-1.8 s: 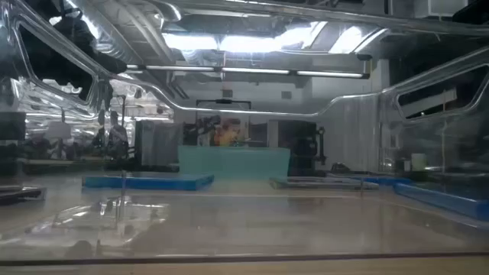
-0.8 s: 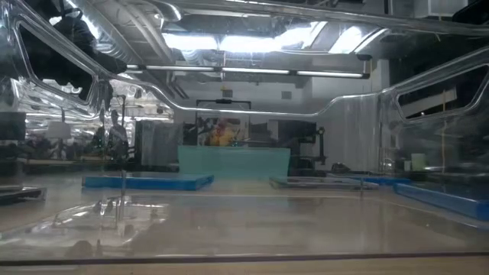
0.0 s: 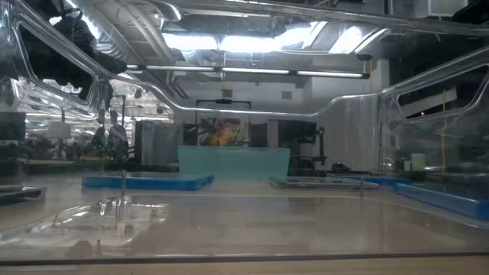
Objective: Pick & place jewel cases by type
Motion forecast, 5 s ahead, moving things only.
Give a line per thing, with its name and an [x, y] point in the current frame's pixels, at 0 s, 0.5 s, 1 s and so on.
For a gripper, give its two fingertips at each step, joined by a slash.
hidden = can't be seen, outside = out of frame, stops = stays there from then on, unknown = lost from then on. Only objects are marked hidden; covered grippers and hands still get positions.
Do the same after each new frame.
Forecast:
robot's left gripper: [127, 70]/[127, 69] [127, 70]/[127, 69] [130, 73]/[130, 73] [139, 79]/[139, 79] [140, 68]/[140, 68] outside [133, 29]/[133, 29] [117, 101]/[118, 98] [108, 138]/[115, 125] [103, 160]/[113, 146] [112, 176]/[124, 164]
robot's right gripper: [435, 49]/[431, 51] [401, 56]/[399, 58] [401, 53]/[399, 55] [395, 55]/[393, 57] [363, 37]/[362, 38] [281, 1]/[281, 3] [255, 79]/[255, 80] [248, 139]/[248, 140] [240, 164]/[240, 164] [239, 184]/[239, 184] [232, 183]/[232, 184]

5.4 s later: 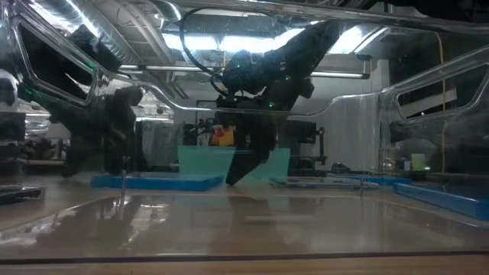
blue plastic disc case: [157, 182] [166, 182] [170, 177] [167, 163] [148, 166] [131, 181] [131, 181] [131, 181] [146, 181] [164, 180] [169, 180]
robot's left gripper: [133, 181]/[146, 167] [146, 182]/[159, 168] [153, 167]/[165, 151] [175, 122]/[184, 104] [182, 140]/[193, 124] [145, 149]/[156, 134] [85, 162]/[97, 151] [55, 180]/[56, 179] [73, 187]/[73, 187] [128, 173]/[128, 173] [147, 156]/[147, 156]

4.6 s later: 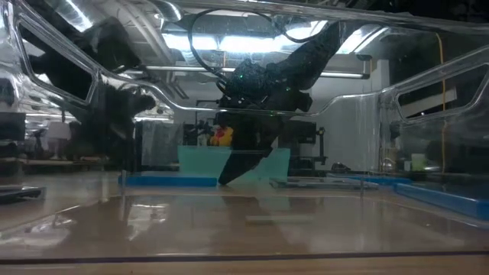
blue plastic disc case: [169, 180] [169, 180] [169, 180] [169, 180] [173, 180] [184, 154] [180, 160] [188, 145] [194, 111] [195, 60] [197, 18]
robot's left gripper: [137, 171]/[137, 171] [144, 150]/[144, 150] [131, 159]/[141, 154] [149, 179]/[164, 170] [162, 179]/[177, 168] [183, 142]/[194, 126] [169, 160]/[183, 146] [182, 142]/[183, 140] [192, 93]/[192, 92] [188, 56]/[188, 55] outside
robot's right gripper: [223, 184]/[223, 184] [227, 186]/[227, 186] [231, 186]/[231, 186] [231, 185]/[231, 185] [232, 185]/[232, 185] [231, 183]/[231, 183] [230, 183]/[230, 183] [235, 176]/[235, 177] [253, 123]/[253, 123] [260, 96]/[260, 96] [281, 51]/[281, 51]

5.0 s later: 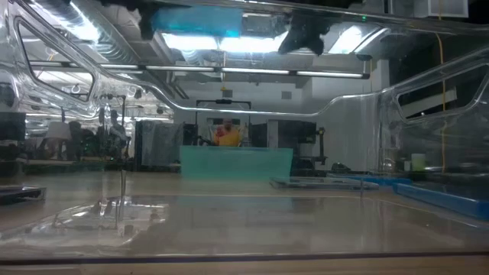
blue plastic disc case: [197, 18] [193, 3] [196, 2] [198, 2] [199, 1] [199, 1] hidden hidden hidden hidden hidden
robot's right gripper: [281, 51]/[281, 51] outside outside stops

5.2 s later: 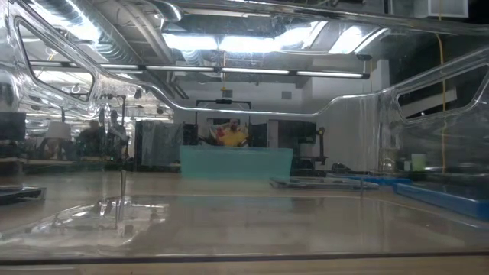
blue plastic disc case: hidden hidden hidden [215, 2] [225, 2] [229, 2] [234, 3] [260, 11] [273, 44] [260, 111] [256, 128]
robot's right gripper: outside outside outside outside outside outside outside outside [274, 17]/[274, 19] [260, 97]/[260, 98] [255, 114]/[254, 115]

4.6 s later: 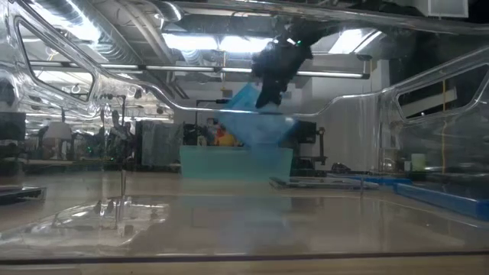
blue plastic disc case: [258, 125] [256, 129] [254, 134] [252, 139] [250, 144] [249, 152] [249, 172] [249, 176] stops
robot's left gripper: outside outside outside outside outside outside outside outside outside [172, 10]/[173, 7] [184, 45]/[186, 43]
robot's right gripper: [257, 104]/[257, 105] [254, 114]/[253, 115] [255, 114]/[254, 115] [250, 124]/[248, 125] [246, 123]/[244, 124] [243, 126]/[240, 128] [238, 125]/[235, 124] [245, 101]/[248, 105] [270, 104]/[273, 111] [322, 101]/[327, 107] [376, 152]/[377, 153]

